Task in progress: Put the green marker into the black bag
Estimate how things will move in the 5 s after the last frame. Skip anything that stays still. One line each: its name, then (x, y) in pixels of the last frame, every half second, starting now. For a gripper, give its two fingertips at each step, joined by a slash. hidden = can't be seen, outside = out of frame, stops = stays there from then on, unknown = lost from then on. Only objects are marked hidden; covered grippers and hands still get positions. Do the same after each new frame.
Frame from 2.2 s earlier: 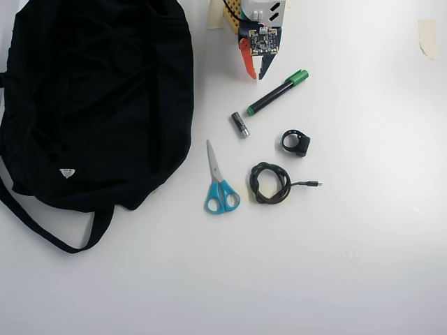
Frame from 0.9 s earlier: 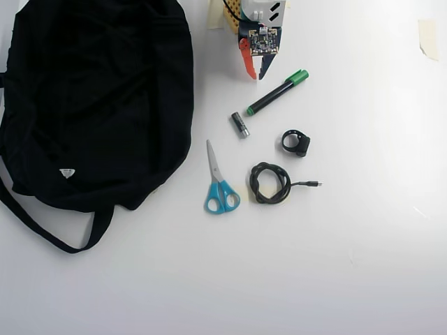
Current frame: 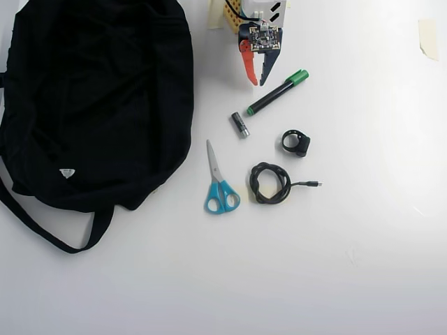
gripper: (259, 95)/(259, 95) (268, 121)/(268, 121) (284, 169)/(284, 169) (281, 192)/(281, 192) (278, 191)/(279, 191) (276, 128)/(276, 128) (269, 98)/(270, 98) (265, 93)/(265, 93) (265, 91)/(265, 91) (272, 85)/(272, 85) (297, 70)/(297, 70)

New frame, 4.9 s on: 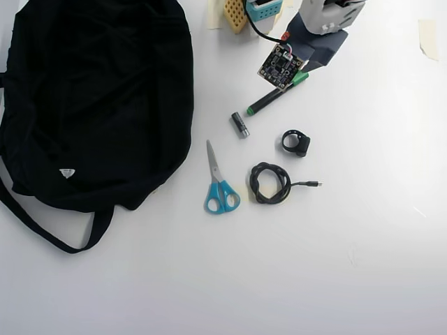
gripper: (296, 74)/(296, 74) (292, 70)/(292, 70) (289, 84)/(289, 84) (285, 91)/(295, 89) (287, 96)/(304, 92) (283, 94)/(300, 91) (285, 99)/(302, 96) (284, 103)/(301, 100) (284, 103)/(301, 100) (283, 102)/(291, 101) (283, 102)/(287, 101)

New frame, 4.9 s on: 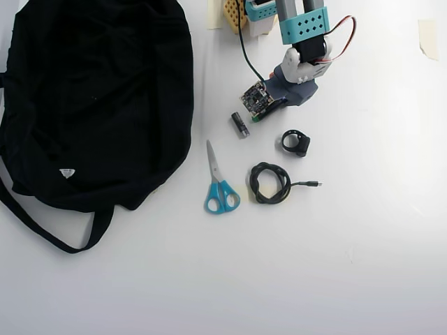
green-capped marker: (281, 98) (282, 99) (283, 98) (290, 91) (279, 94) (247, 91) (201, 83) (155, 76) (129, 73) (102, 69) (97, 68)
gripper: (283, 102)/(287, 101) (283, 103)/(288, 102) (286, 102)/(290, 101) (290, 97)/(294, 95) (281, 102)/(286, 100) (257, 114)/(261, 113) (224, 112)/(228, 111) (170, 92)/(175, 93) (109, 77)/(113, 80) (161, 101)/(172, 104) (258, 102)/(258, 101)

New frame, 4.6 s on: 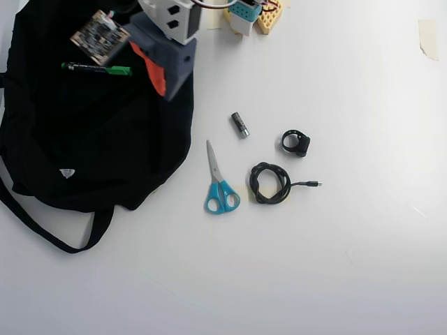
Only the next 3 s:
gripper: (199, 117)/(199, 117) (264, 98)/(265, 97) (265, 97)/(265, 97) (259, 95)/(259, 95) (258, 86)/(258, 86) stops

